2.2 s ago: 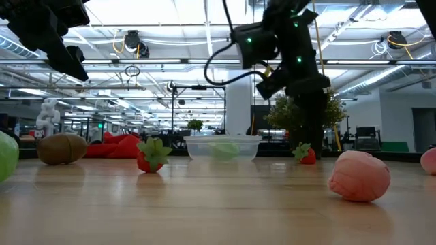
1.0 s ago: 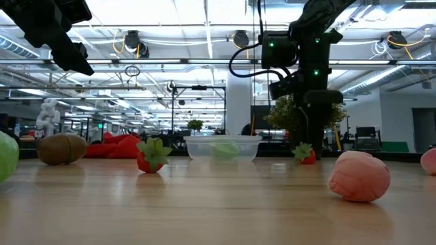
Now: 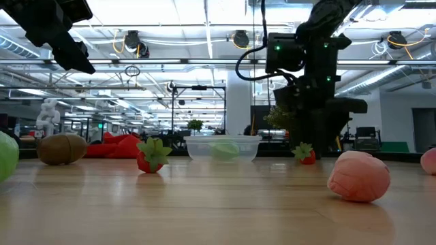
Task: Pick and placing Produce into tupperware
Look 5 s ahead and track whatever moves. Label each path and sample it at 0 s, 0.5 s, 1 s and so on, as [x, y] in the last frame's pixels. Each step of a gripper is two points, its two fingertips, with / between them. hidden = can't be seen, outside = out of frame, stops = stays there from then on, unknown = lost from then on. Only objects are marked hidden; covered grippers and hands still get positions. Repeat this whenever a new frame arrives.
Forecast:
red toy strawberry: [305, 154] [302, 154] [303, 154] [304, 154] [303, 154] [303, 154] [297, 150] [276, 128] [249, 115] [216, 116] [210, 112]
robot's right gripper: [321, 154]/[305, 150] [309, 153]/[295, 148] [308, 154]/[295, 149] [311, 161]/[298, 156] [305, 160]/[294, 155] [303, 159]/[296, 156] [302, 159]/[296, 156] [281, 136]/[277, 134] [246, 106]/[243, 105] [213, 118]/[211, 115] [206, 113]/[206, 111]

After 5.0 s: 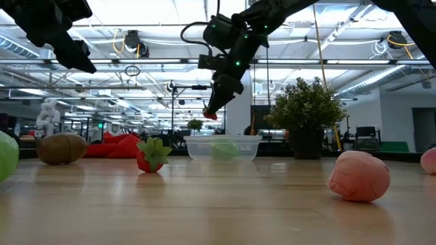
red toy strawberry: [210, 112] [205, 120] [205, 127] [206, 129] [206, 129] [207, 136] [207, 137] [208, 141] [208, 142] [204, 150] [205, 151]
robot's right gripper: [206, 113]/[206, 111] [201, 120]/[201, 120] [202, 126]/[203, 126] [203, 127]/[204, 127] [204, 127]/[204, 127] [204, 138]/[205, 138] [204, 138]/[205, 138] [204, 142]/[205, 142] [206, 144]/[207, 144] stops

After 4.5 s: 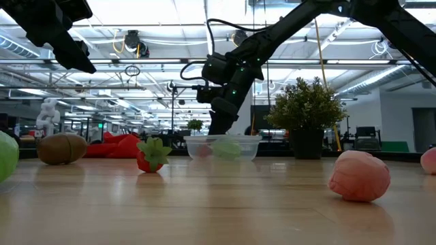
robot's left gripper: [94, 72]/[79, 54] [94, 72]/[79, 54] [94, 72]/[79, 54] [94, 72]/[79, 54] [94, 72]/[79, 54] [94, 73]/[81, 54] [99, 84]/[86, 65] [90, 110]/[78, 97] [74, 125]/[79, 119] [73, 127]/[80, 121] [61, 131]/[69, 125]
robot's right gripper: [206, 144]/[208, 144] [207, 144]/[208, 144] [208, 138]/[209, 137] [213, 109]/[214, 111] [226, 93]/[220, 99] [269, 92]/[262, 102] [301, 99]/[292, 105] [293, 105]/[284, 105] [280, 109]/[273, 109] [256, 99]/[252, 99] [244, 48]/[243, 51]

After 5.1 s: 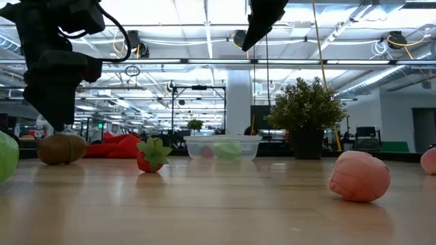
brown toy kiwi: [62, 149] [62, 149] [62, 149] [62, 149] [62, 149] [62, 149] [62, 149] [63, 149] [65, 149] [78, 140] [94, 129]
robot's left gripper: [60, 132]/[69, 125] [63, 136]/[71, 129] [68, 135]/[71, 128] [66, 135]/[69, 129] [64, 136]/[71, 129] [64, 136]/[74, 129] [54, 147]/[64, 145] [54, 156]/[64, 156] [59, 159]/[68, 159] [61, 159]/[69, 158] [80, 139]/[89, 133]
robot's right gripper: [244, 45]/[243, 49] [244, 46]/[243, 50] [244, 44]/[242, 49] [241, 43]/[241, 47] [241, 43]/[240, 47] [241, 43]/[240, 47] [240, 40]/[239, 44] [238, 38]/[238, 44] stops

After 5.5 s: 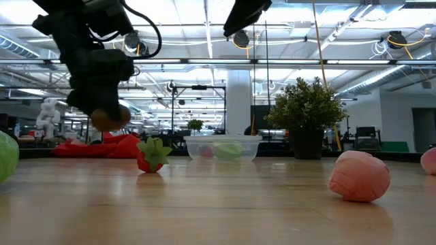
brown toy kiwi: [110, 118] [148, 108] [185, 106] [208, 117] [213, 126] [214, 129] [214, 134] [214, 140] [214, 140] [214, 143] [214, 146]
robot's left gripper: [111, 129]/[120, 121] [149, 115]/[158, 107] [186, 115]/[196, 110] [210, 124]/[219, 119] [211, 135]/[221, 131] [213, 135]/[223, 130] [214, 139]/[224, 135] [214, 143]/[224, 139] [214, 144]/[225, 139] [213, 144]/[225, 138] [217, 140]/[229, 134]
robot's right gripper: [223, 28]/[224, 33] [210, 19]/[213, 22] [211, 10]/[214, 13] outside outside outside outside outside stops

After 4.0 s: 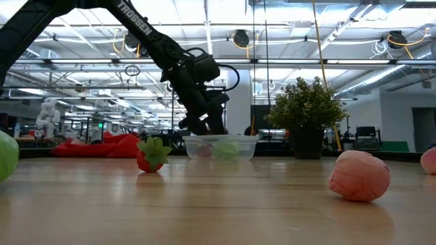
brown toy kiwi: [214, 140] [214, 143] [214, 146] stops
robot's left gripper: [214, 144]/[225, 139] [213, 144]/[225, 138] [217, 140]/[229, 134] [207, 132]/[219, 127] [176, 100]/[186, 98] [128, 92]/[139, 86] [102, 84]/[108, 75] [51, 74]/[59, 52] [16, 94]/[21, 61] outside outside

